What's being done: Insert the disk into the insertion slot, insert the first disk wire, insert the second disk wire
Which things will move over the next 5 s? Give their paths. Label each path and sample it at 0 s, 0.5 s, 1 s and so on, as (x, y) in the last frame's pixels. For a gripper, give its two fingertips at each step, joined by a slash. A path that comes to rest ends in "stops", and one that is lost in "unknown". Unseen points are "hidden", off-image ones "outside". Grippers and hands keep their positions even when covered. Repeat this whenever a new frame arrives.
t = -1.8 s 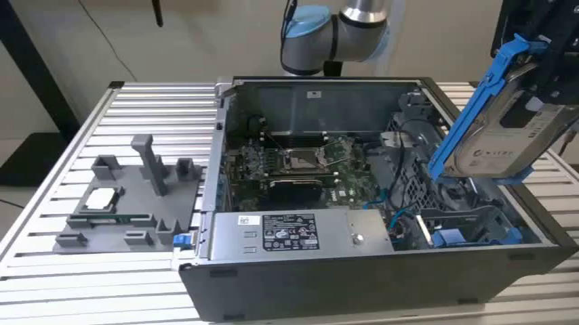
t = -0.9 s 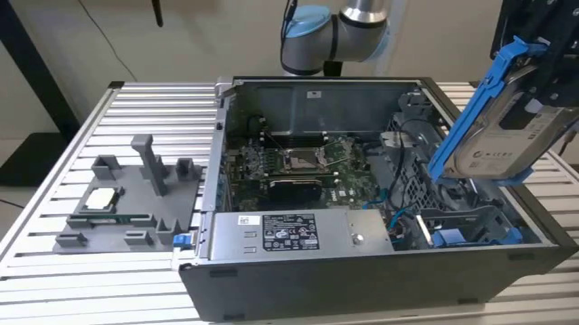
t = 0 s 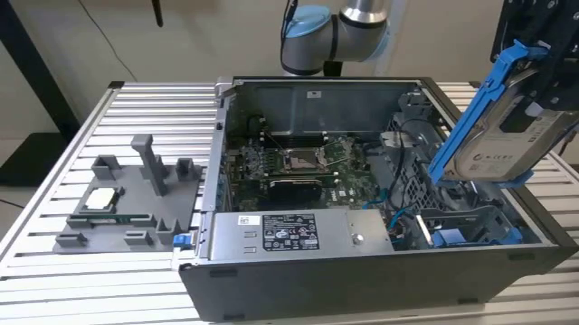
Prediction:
hard disk in blue caddy: (508, 123) (508, 129) (506, 137) (504, 144) (502, 150) (501, 154) (500, 157) (498, 162) (495, 169) (494, 173) (492, 177)
gripper: (495, 116)/(509, 129) (495, 121)/(509, 135) (493, 129)/(507, 143) (492, 136)/(506, 151) (491, 142)/(504, 157) (489, 146)/(502, 161) (490, 147)/(503, 162) (486, 154)/(499, 169) (483, 159)/(496, 174) (483, 163)/(495, 178) (480, 168)/(492, 183)

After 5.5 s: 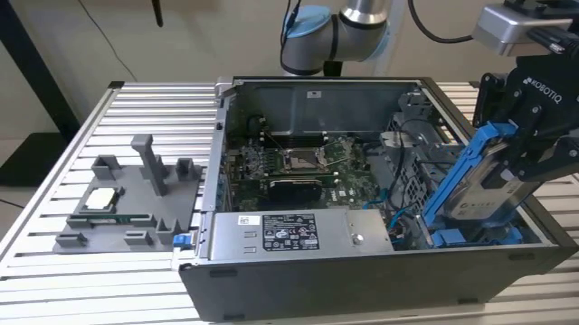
hard disk in blue caddy: (489, 181) (487, 186) (484, 190) (482, 194) (480, 198) (477, 204) (475, 207) (475, 206) (474, 203) (460, 228) (452, 243)
gripper: (478, 171)/(490, 186) (476, 176)/(487, 191) (472, 181)/(483, 196) (469, 186)/(479, 201) (468, 186)/(479, 201) (467, 183)/(481, 204) (467, 183)/(481, 203) (464, 179)/(480, 202) (465, 182)/(476, 197) (465, 181)/(477, 198) (467, 174)/(482, 194)

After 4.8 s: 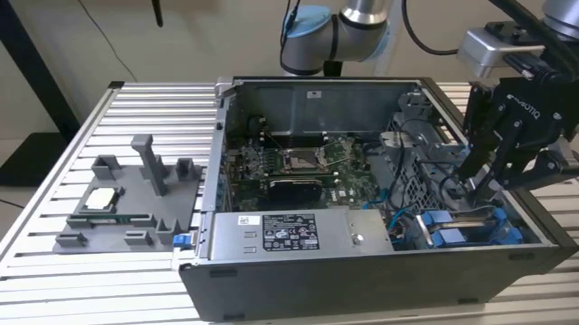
gripper: (466, 176)/(480, 197) (468, 171)/(482, 191) (465, 166)/(479, 186) (460, 159)/(472, 178) (459, 157)/(472, 175) (459, 158)/(472, 177) (458, 159)/(470, 176) (460, 162)/(466, 171) stops

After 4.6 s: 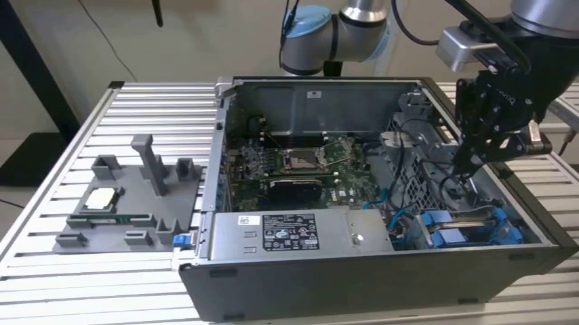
black disk power cable: (440, 163) (442, 165) (445, 166) (448, 168) (452, 171) (454, 174) (455, 176) (456, 176) stops
gripper: (461, 165)/(465, 170) (462, 167)/(466, 172) (467, 170)/(471, 175) (474, 177)/(477, 182) (477, 184)/(481, 190) (480, 190)/(483, 195) (481, 193)/(485, 199) (480, 197)/(484, 203) (480, 201)/(484, 206) stops

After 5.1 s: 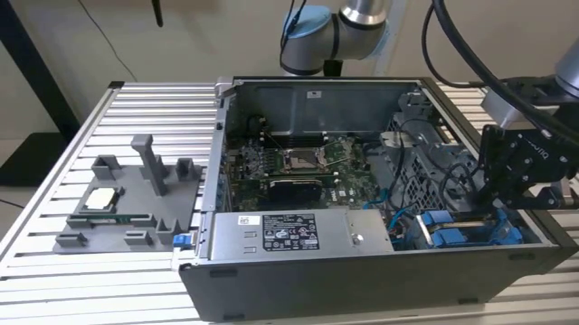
gripper: (481, 205)/(485, 211) (479, 208)/(483, 213) (477, 208)/(482, 215) (481, 199)/(489, 209) (488, 190)/(495, 201) (493, 183)/(501, 193) (499, 179)/(507, 189) (507, 177)/(515, 188) (513, 175)/(522, 186) (514, 171)/(522, 181) (513, 167)/(521, 177)

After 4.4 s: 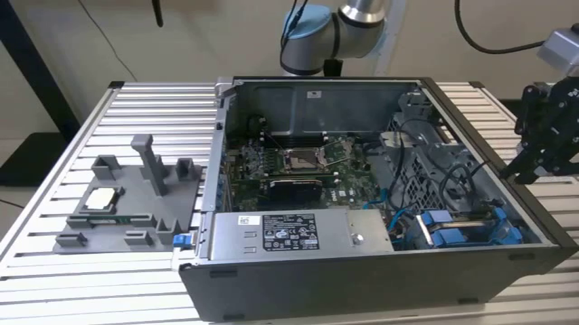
black disk data cable: (472, 173) (472, 173) (472, 173) (472, 173) (472, 173) (472, 173) (472, 173) (471, 171) (468, 169) (463, 167) (455, 164)
gripper: (514, 172)/(523, 182) (512, 167)/(520, 177) (512, 167)/(520, 177) (511, 167)/(519, 177) (509, 168)/(516, 178) (507, 169)/(514, 179) (506, 167)/(512, 177) (506, 168)/(508, 172) (502, 168)/(504, 172) (498, 163)/(499, 167) (487, 161)/(488, 165)

